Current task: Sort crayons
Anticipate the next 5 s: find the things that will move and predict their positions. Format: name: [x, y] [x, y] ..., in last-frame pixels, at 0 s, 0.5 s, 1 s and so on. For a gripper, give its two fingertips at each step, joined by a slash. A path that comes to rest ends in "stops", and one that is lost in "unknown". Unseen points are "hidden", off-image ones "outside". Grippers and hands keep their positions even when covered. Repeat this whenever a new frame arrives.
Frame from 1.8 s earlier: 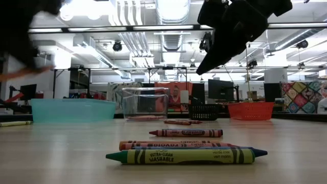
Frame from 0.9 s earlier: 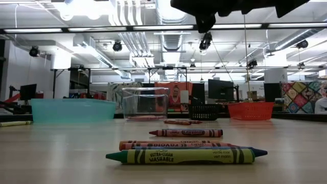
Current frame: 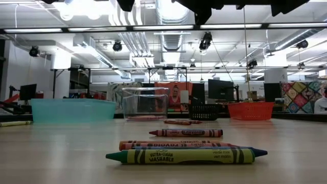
robot's left gripper: outside outside outside outside outside outside outside outside outside [132, 21]/[136, 16] [83, 71]/[86, 70]
robot's right gripper: outside outside outside [198, 69]/[198, 69] [238, 94]/[238, 94] [247, 110]/[248, 109] [249, 110]/[249, 110] [254, 113]/[255, 113] [250, 109]/[252, 108] [236, 78]/[239, 78] [212, 48]/[214, 49]

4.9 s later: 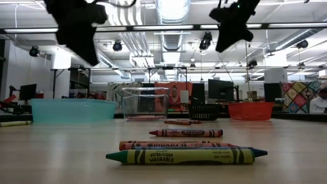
robot's left gripper: [95, 64]/[98, 63] [43, 86]/[45, 88] [20, 102]/[24, 105] [30, 101]/[36, 104] [29, 110]/[34, 114] [21, 117]/[26, 123] [25, 117]/[27, 119] [23, 118]/[23, 118] [31, 121]/[31, 121] [17, 116]/[17, 116] [19, 118]/[19, 118]
robot's right gripper: [217, 52]/[219, 53] [206, 41]/[208, 43] [203, 38]/[204, 40] stops

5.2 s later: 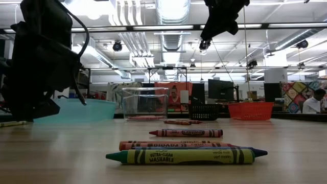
yellow-green crayon: [10, 124] [14, 124] [24, 124] [32, 121] [38, 118] [83, 72] [124, 35] [145, 20] [166, 5] stops
robot's left gripper: [16, 120]/[16, 120] [32, 118]/[32, 118] [24, 113]/[28, 117] [28, 120]/[34, 125] [35, 124]/[35, 125] [78, 81]/[78, 81] outside outside outside [167, 3]/[167, 3] outside
robot's right gripper: [201, 38]/[203, 40] [202, 40]/[204, 41] [203, 41]/[204, 43] [204, 44]/[206, 46] [204, 44]/[206, 46] [197, 48]/[198, 49] [182, 9]/[181, 12] outside outside outside outside

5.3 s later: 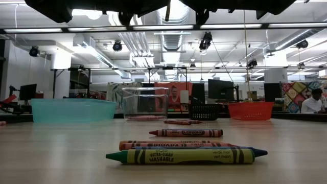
yellow-green crayon: [169, 5] [171, 4] [173, 5] [176, 19] [191, 72] hidden hidden hidden hidden hidden hidden
robot's left gripper: [169, 0]/[169, 0] outside outside [164, 11]/[168, 8] [148, 15]/[152, 13] [139, 15]/[143, 12] [132, 31]/[135, 28] [88, 60]/[92, 59] [41, 93]/[47, 95] [18, 102]/[27, 104] outside
robot's right gripper: outside outside outside [172, 11]/[172, 11] [191, 79]/[191, 79] [192, 98]/[193, 98] [191, 86]/[195, 87] [187, 56]/[191, 59] [184, 48]/[187, 51] [183, 50]/[186, 53] [183, 52]/[185, 54]

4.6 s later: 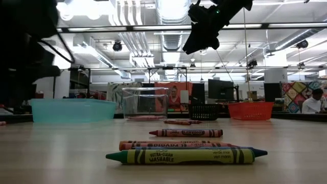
red crayon: [1, 124] [1, 124] [1, 124] [1, 124] [1, 124] [2, 124] [9, 124] [16, 124] [32, 124] [46, 124] [55, 124]
robot's left gripper: [8, 103]/[18, 106] outside outside outside outside/[9, 126] outside/[8, 116] outside outside [39, 104]/[39, 104] [38, 99]/[38, 99] [48, 110]/[48, 110]
robot's right gripper: [183, 50]/[186, 53] [183, 52]/[185, 55] [183, 54]/[185, 57] [184, 57]/[186, 59] [184, 57]/[186, 60] stops

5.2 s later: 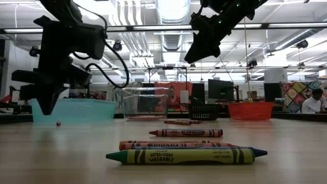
red crayon: [58, 124] [58, 124] [72, 117] [86, 110] [106, 93] [153, 35] [169, 21] [165, 29] [158, 40] [151, 55] [146, 81]
robot's left gripper: [46, 113]/[46, 113] [68, 108]/[60, 110] [64, 120]/[51, 124] [60, 124]/[59, 124] [115, 90]/[115, 90] [157, 25]/[157, 25] [170, 13]/[170, 13] [170, 12]/[171, 11] [150, 9]/[150, 5] [119, 5]/outside outside
robot's right gripper: [185, 60]/[187, 62] [186, 62]/[188, 64] [188, 65]/[190, 67] [187, 64]/[189, 66] [187, 64]/[189, 66] [171, 33]/[171, 37] [168, 22]/[169, 27] [167, 21]/[167, 21] [163, 27]/[163, 27] [151, 58]/[151, 58] [147, 87]/[147, 87]

